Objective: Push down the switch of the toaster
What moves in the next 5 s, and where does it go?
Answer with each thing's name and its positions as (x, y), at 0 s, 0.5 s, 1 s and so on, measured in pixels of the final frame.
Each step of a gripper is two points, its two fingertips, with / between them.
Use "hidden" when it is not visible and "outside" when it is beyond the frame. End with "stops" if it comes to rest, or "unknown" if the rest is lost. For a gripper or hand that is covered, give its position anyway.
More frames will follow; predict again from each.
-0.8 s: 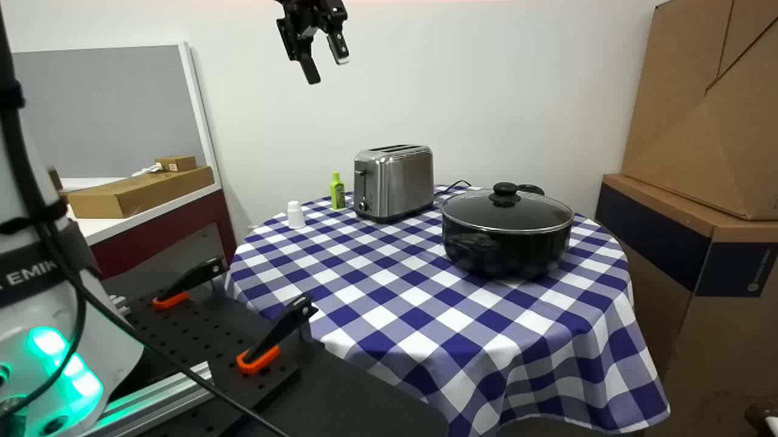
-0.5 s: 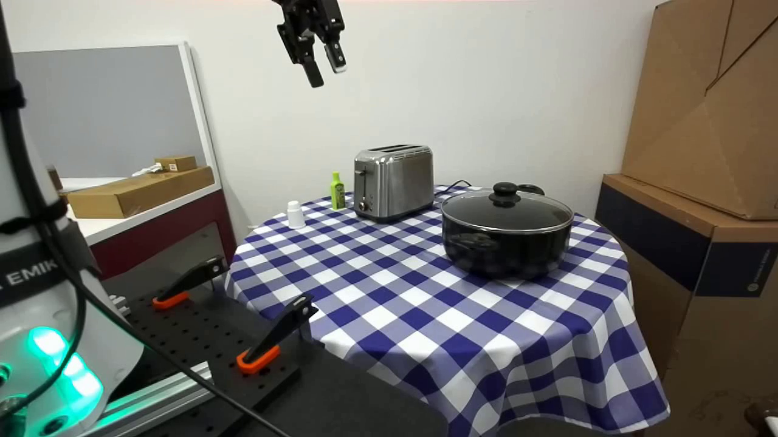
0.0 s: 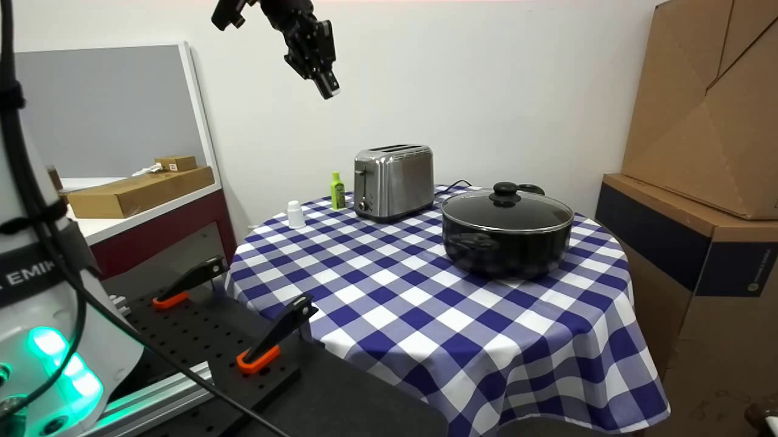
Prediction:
black toaster lever: (360, 172) (360, 172) (360, 172) (360, 172) (360, 179) (361, 188) (361, 197) stops
gripper: (338, 93)/(332, 97) (357, 125)/(357, 125) (365, 154)/(365, 154) (359, 155)/(359, 155) (362, 164)/(362, 164) (361, 179)/(361, 179) (361, 193)/(361, 193) (361, 193)/(361, 193) (356, 197)/(356, 197) (339, 182)/(339, 182) (349, 147)/(348, 147)

